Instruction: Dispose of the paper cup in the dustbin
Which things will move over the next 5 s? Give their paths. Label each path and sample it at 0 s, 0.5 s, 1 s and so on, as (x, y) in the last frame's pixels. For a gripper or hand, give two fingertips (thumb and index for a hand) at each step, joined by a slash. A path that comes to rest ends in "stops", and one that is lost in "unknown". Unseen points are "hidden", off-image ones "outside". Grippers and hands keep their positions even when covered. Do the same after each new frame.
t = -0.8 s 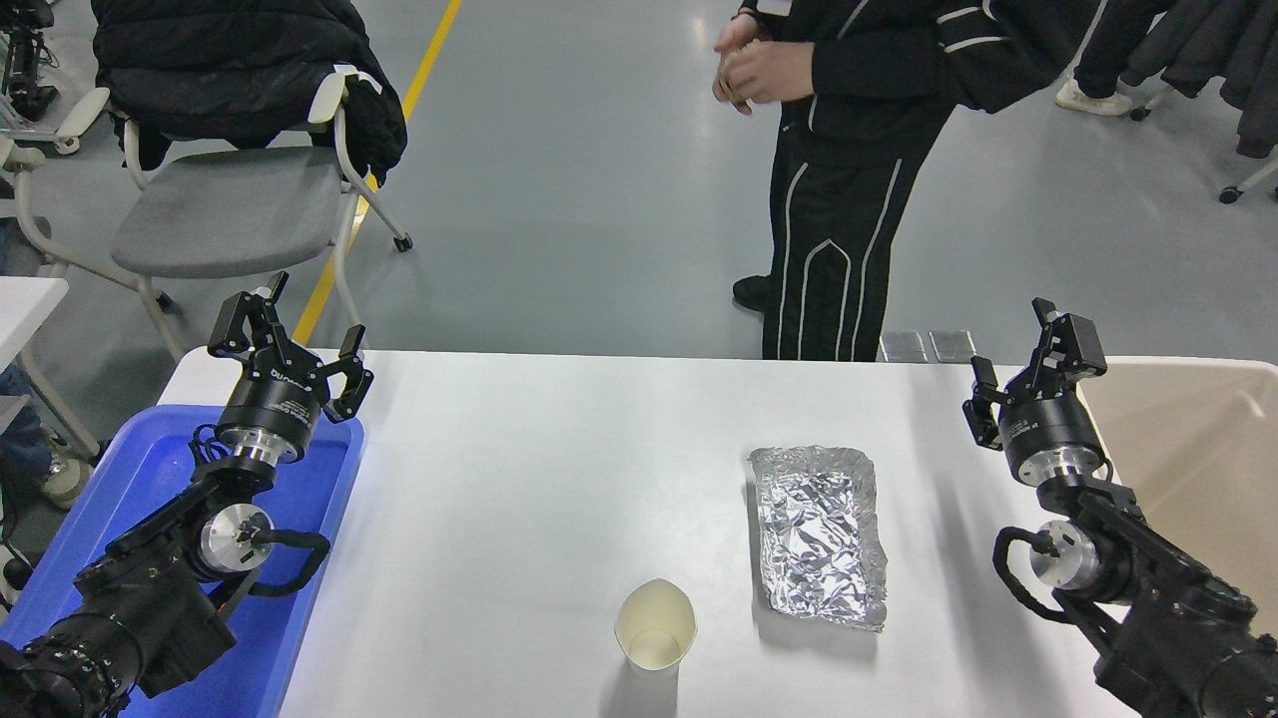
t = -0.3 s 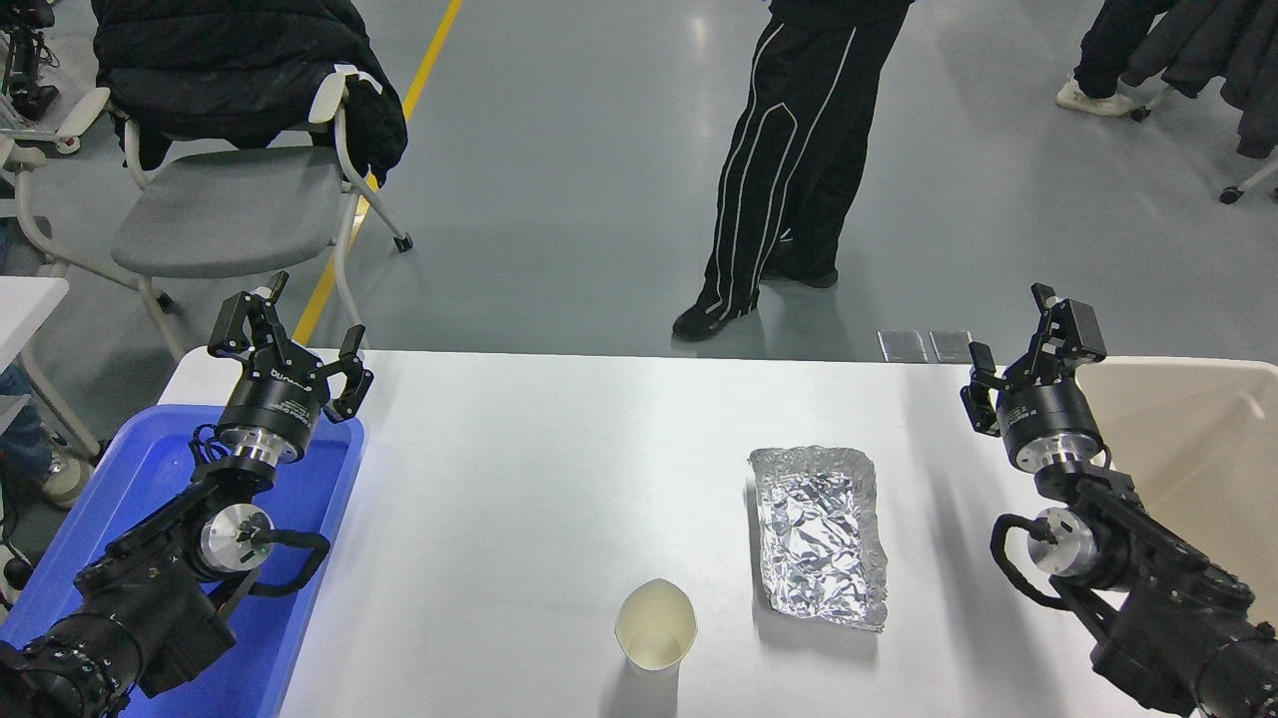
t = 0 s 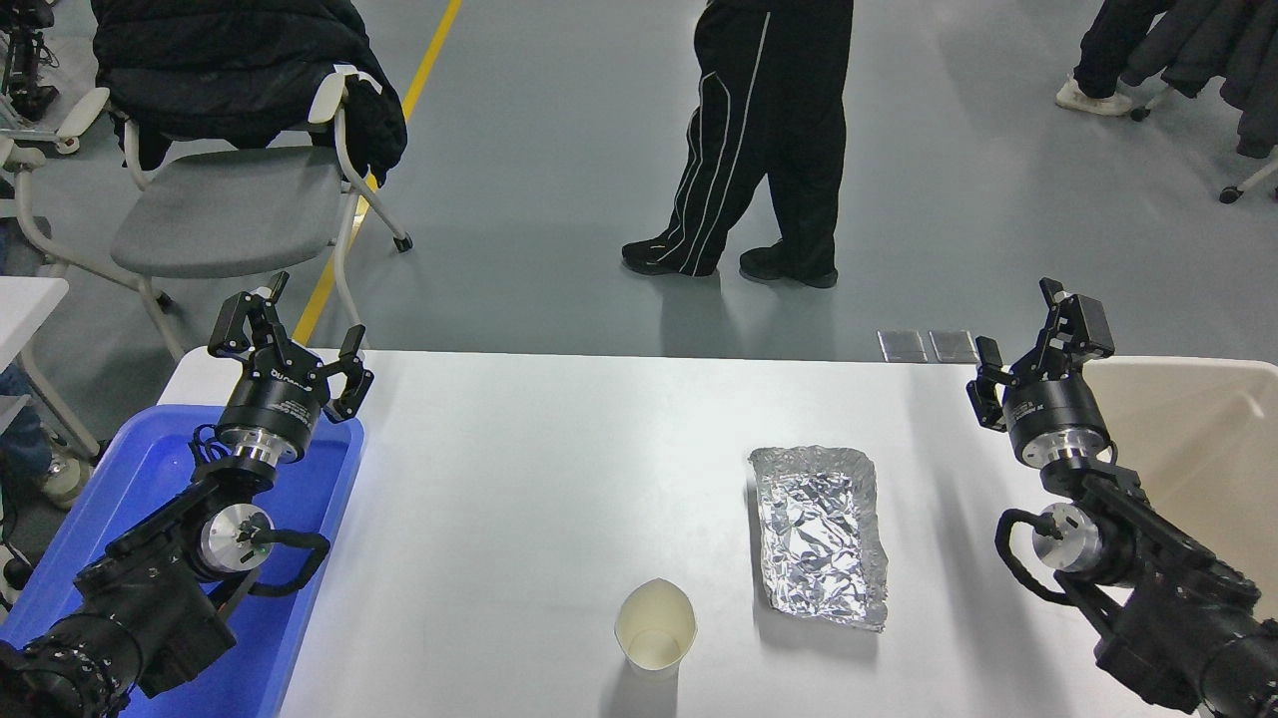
right gripper: (984, 339)/(1046, 281) (986, 343)/(1048, 285) (990, 337)/(1050, 277) (970, 289)/(1009, 221) (888, 266)/(868, 216) (786, 312)/(750, 297) (683, 438)/(671, 457) (637, 553)/(629, 571) (649, 584)/(639, 604) (662, 601)/(650, 620) (685, 609)/(669, 613)
bystander's hand: outside outside outside outside outside outside outside outside (691, 22)/(705, 28) (718, 29)/(728, 39) (721, 28)/(728, 40)

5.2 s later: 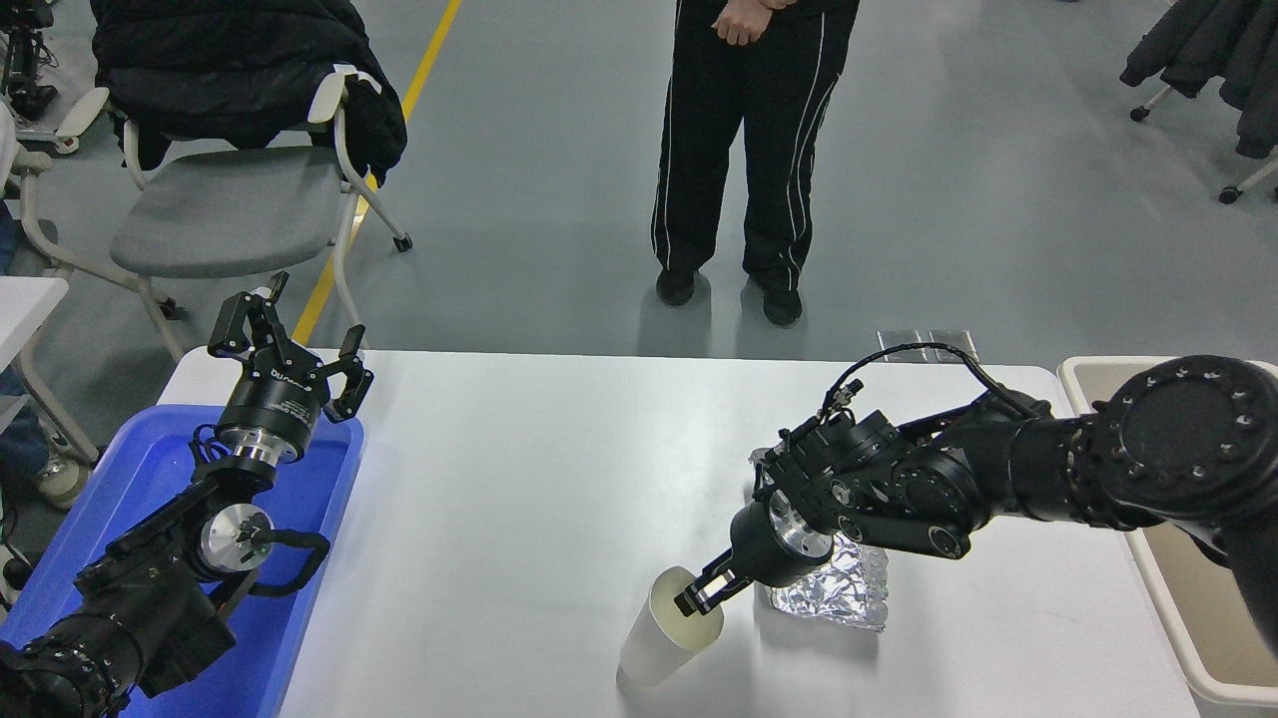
white paper cup: (671, 626) (635, 555) (617, 390) (726, 211) (1002, 118) (1242, 170) hidden hidden (1248, 520) (1198, 552) hidden
right gripper: (697, 610)/(679, 604) (665, 529)/(647, 535) (652, 388)/(639, 380) (764, 230)/(752, 213) (1031, 153)/(1019, 133) (1272, 209)/(1262, 189) outside outside (1276, 524)/(1267, 501) (1274, 522)/(1264, 464) (1255, 443)/(1254, 306)

